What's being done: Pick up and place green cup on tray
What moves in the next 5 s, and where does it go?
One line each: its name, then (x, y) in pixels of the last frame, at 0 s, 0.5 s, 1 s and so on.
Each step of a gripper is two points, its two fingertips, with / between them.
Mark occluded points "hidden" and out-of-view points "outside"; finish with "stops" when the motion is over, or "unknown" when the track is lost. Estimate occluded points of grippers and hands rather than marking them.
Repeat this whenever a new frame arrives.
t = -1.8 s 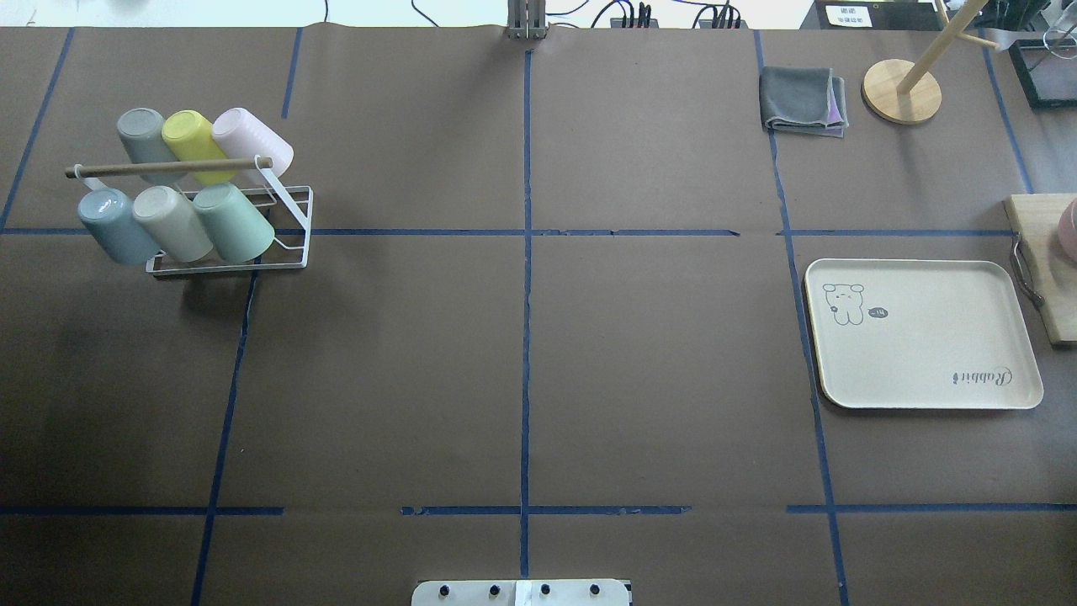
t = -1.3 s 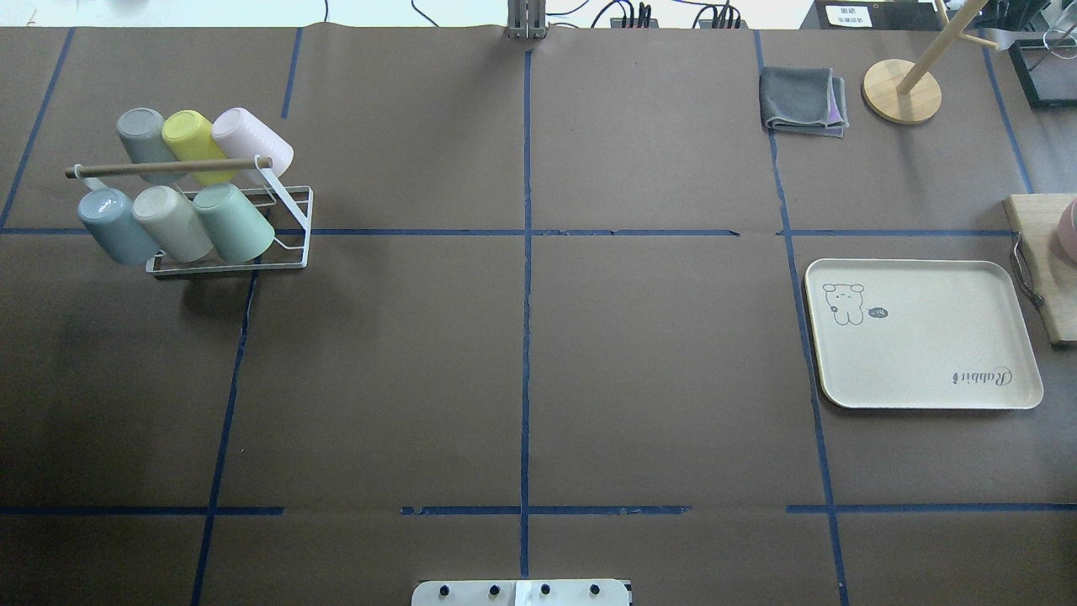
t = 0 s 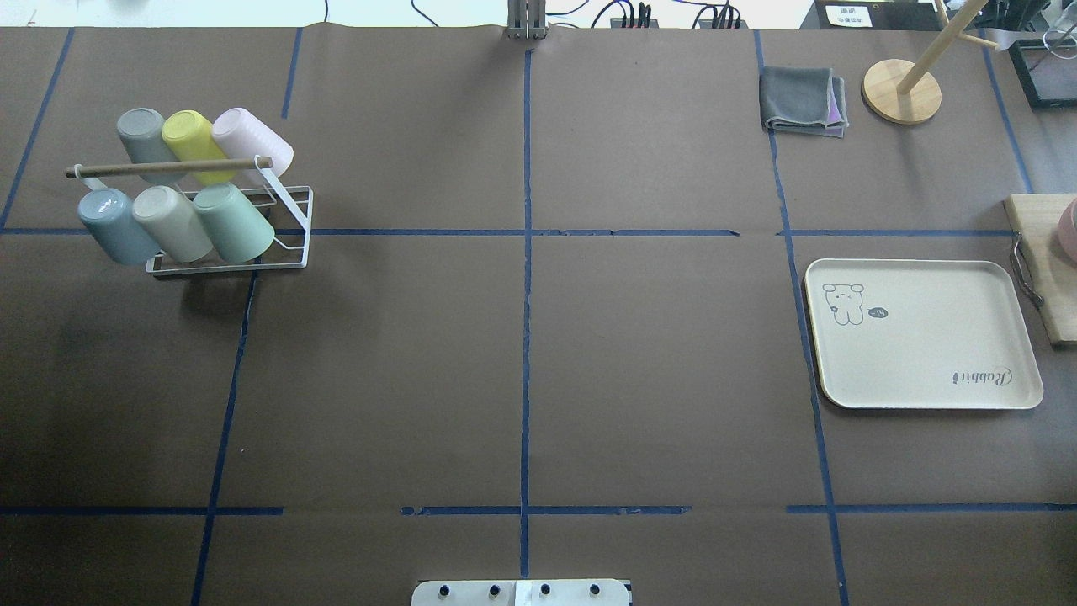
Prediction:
cream rabbit tray: (922, 333) (922, 333) (922, 333) (922, 333) (922, 333) (922, 333) (922, 333) (922, 333) (915, 329) (904, 322) (887, 310)
robot's right gripper: outside outside outside (1053, 285)/outside (1018, 323)/outside (1007, 338)/(1065, 342) (1000, 351)/(1047, 352) (1002, 356)/(1046, 357) (1010, 358)/(1034, 359) (1018, 356)/(1021, 356) (1008, 329)/(1011, 329)

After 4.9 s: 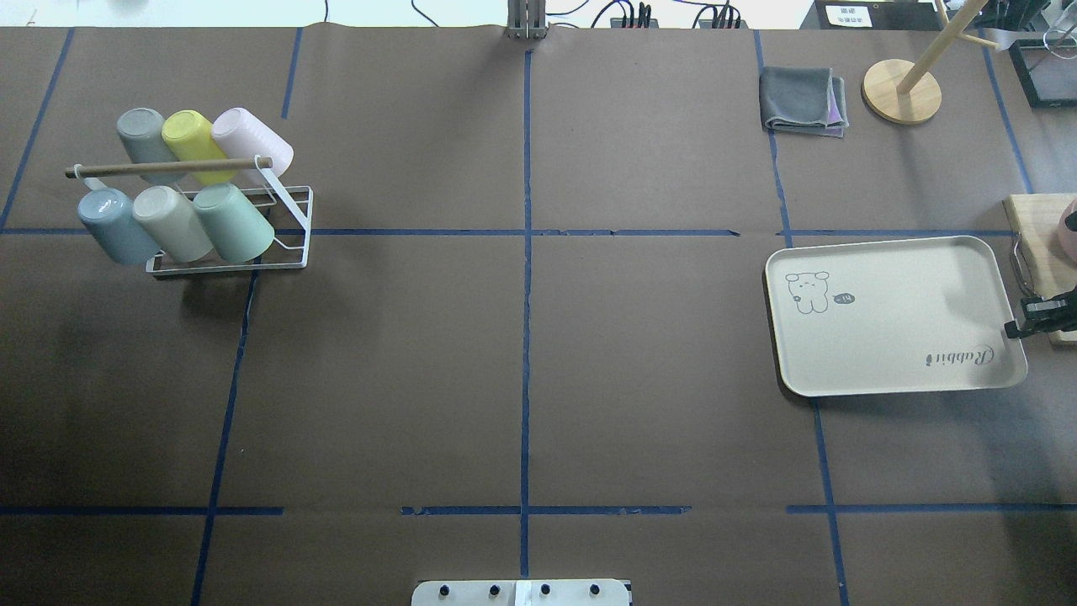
cream rabbit tray: (895, 316) (846, 277) (796, 237) (708, 247) (606, 273) (527, 294) (527, 302) stops
robot's right gripper: (1007, 336)/(1010, 336) (1009, 300)/(1012, 300) (938, 266)/(940, 266) (769, 271)/(772, 272) (653, 318)/(656, 318) (635, 325)/(638, 326) (632, 326)/(646, 329) (620, 318)/(669, 329) (632, 291)/(688, 307) (685, 237)/(746, 260) (779, 207)/(844, 223)

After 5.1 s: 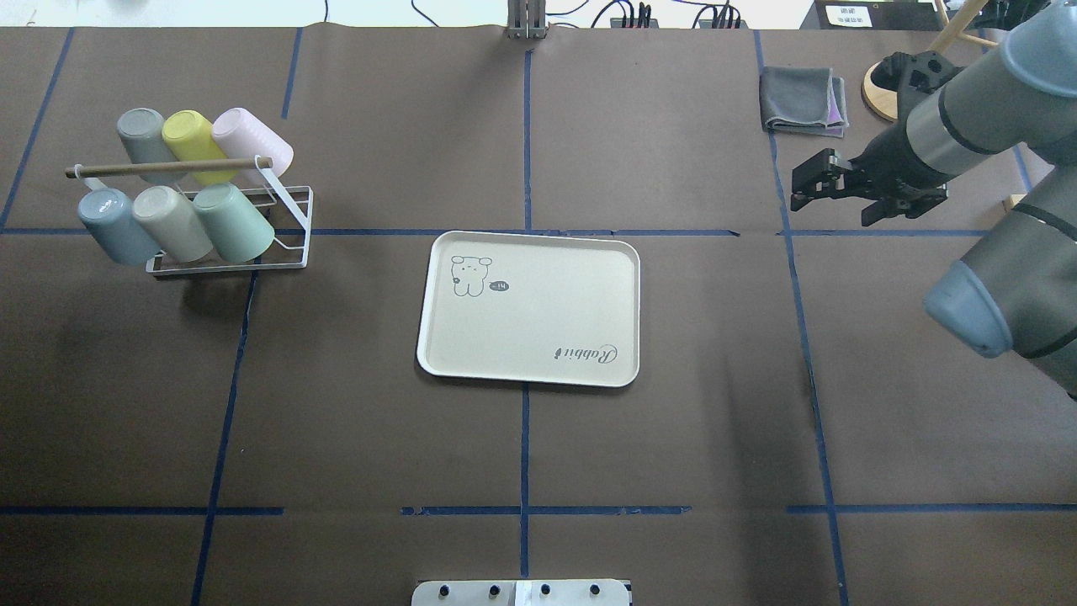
robot's left gripper: outside outside outside outside (113, 147)/(80, 226) (194, 195)/(143, 257) (239, 232)/(182, 283) (257, 238)/(198, 284) (269, 213)/(210, 255) (269, 206)/(213, 245) (261, 202)/(205, 241)
robot's right gripper: (793, 207)/(857, 221) (893, 214)/(961, 214) (983, 223)/(1052, 213) (1038, 236)/outside (1046, 243)/outside stops

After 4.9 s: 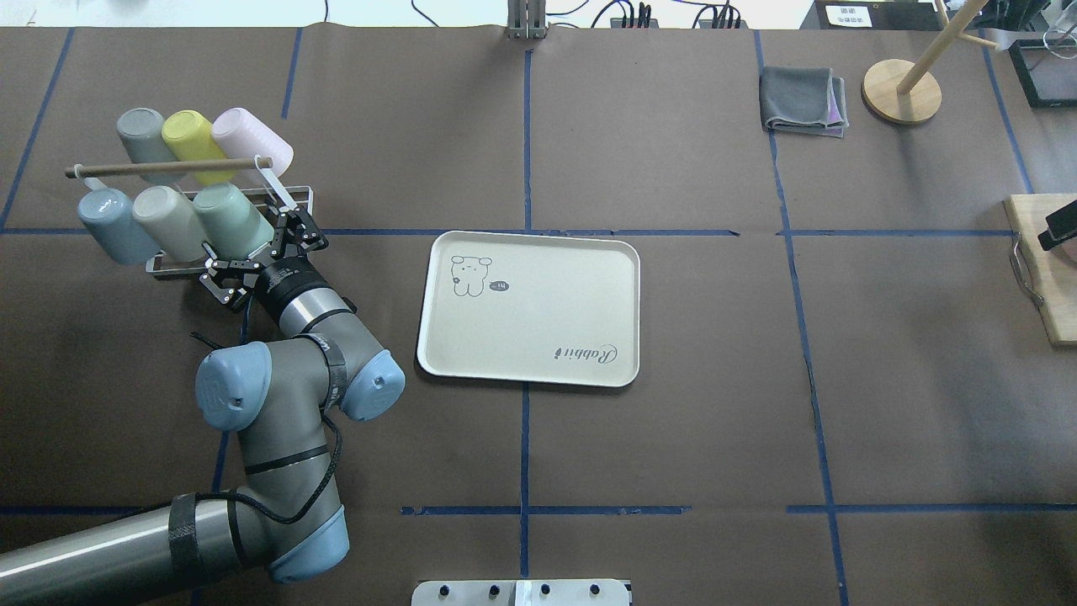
green cup: (234, 222) (233, 222) (232, 221) (230, 217) (226, 211) (221, 205) (217, 198) (212, 194) (205, 186) (183, 155) (170, 129)
robot's left gripper: (263, 203)/(207, 242) (257, 202)/(201, 241) (257, 202)/(203, 241) (250, 195)/(197, 233) (243, 189)/(202, 219) (238, 179)/(199, 209) (234, 178)/(195, 208) (230, 175)/(190, 206) (224, 168)/(181, 200) (214, 140)/(169, 174) (192, 100)/(149, 143)

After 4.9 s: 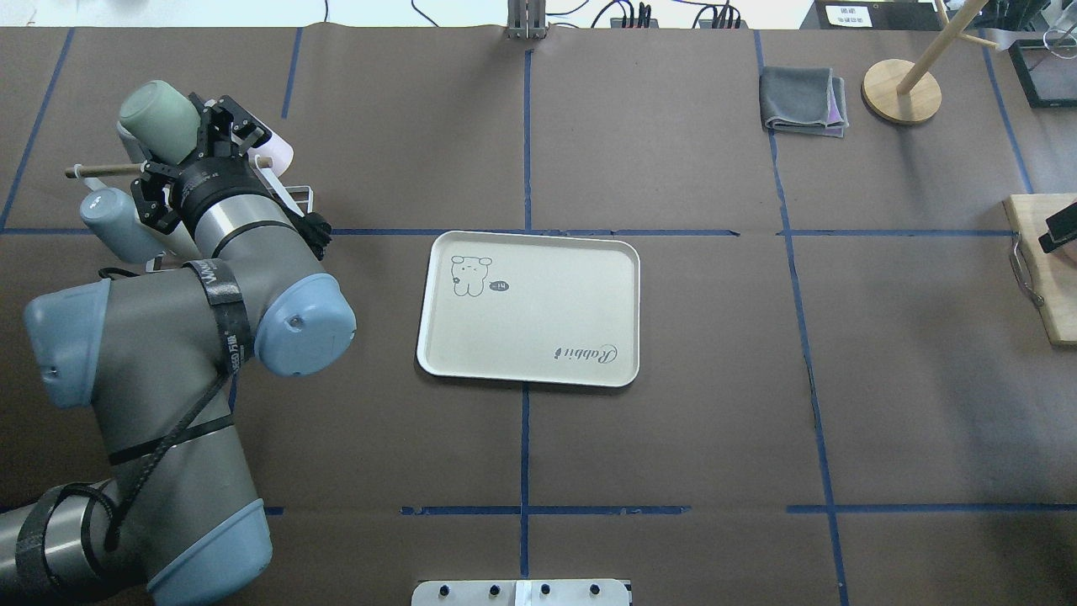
green cup: (163, 125) (206, 153) (248, 180) (355, 199) (435, 220) (463, 243) (481, 268) (496, 274) (519, 271) stops
robot's left gripper: (194, 102)/(150, 144) (213, 127)/(198, 183) (270, 169)/(286, 226) (344, 178)/(371, 230) (423, 205)/(455, 245) (455, 231)/(488, 265) (474, 253)/(509, 284) (493, 262)/(528, 290) (511, 257)/(547, 282) stops

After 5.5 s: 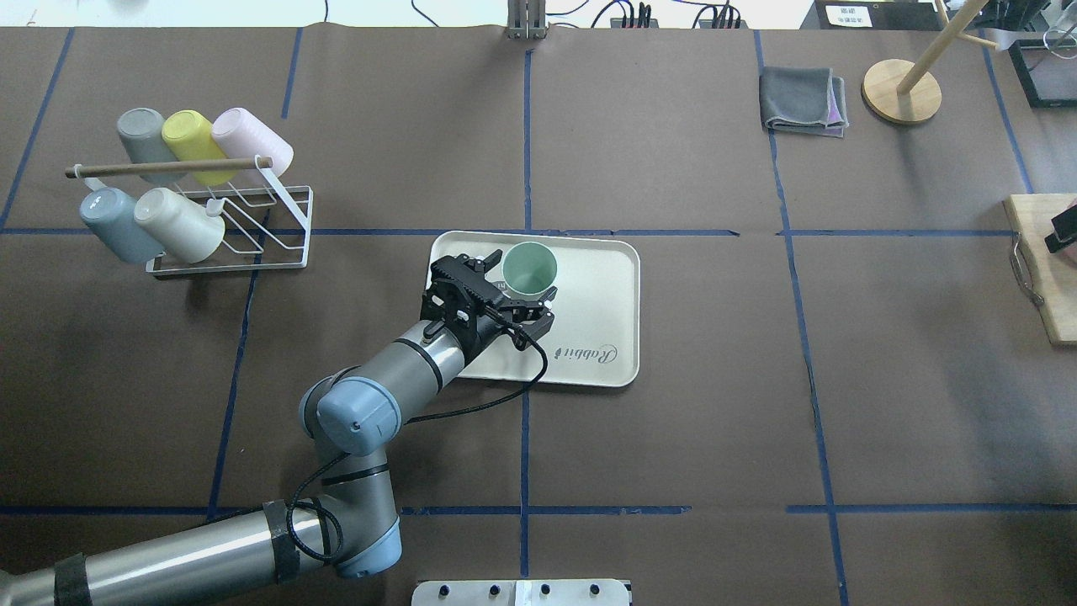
robot's left gripper: (504, 255)/(554, 289) (520, 242)/(573, 278) (508, 188)/(568, 227) (381, 121)/(445, 153) (121, 81)/(184, 101) outside outside outside outside outside outside
robot's right gripper: (1050, 248)/outside (1050, 247)/outside (1049, 246)/outside (1048, 241)/outside (1046, 237)/outside (1054, 231)/outside outside outside outside stops

